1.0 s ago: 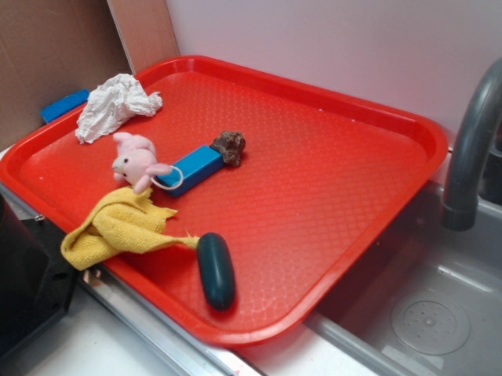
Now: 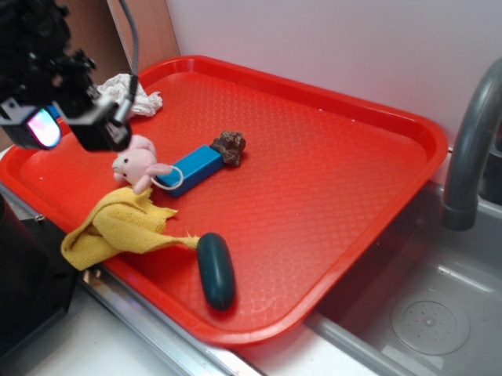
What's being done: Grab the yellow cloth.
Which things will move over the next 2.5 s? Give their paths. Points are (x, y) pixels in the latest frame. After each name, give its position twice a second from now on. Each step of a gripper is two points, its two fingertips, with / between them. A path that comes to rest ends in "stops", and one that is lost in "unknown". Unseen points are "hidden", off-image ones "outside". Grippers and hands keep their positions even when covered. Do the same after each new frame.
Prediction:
yellow cloth: (120, 229) (120, 229) (119, 233) (104, 178) (74, 52) (107, 17)
pink plush bunny: (139, 162) (139, 162) (140, 162) (158, 151) (162, 149) (162, 149)
black robot gripper: (44, 147)/(96, 149) (77, 196)/(128, 199) (99, 226)/(138, 232) (99, 167)/(124, 174) (75, 44)/(97, 52) outside

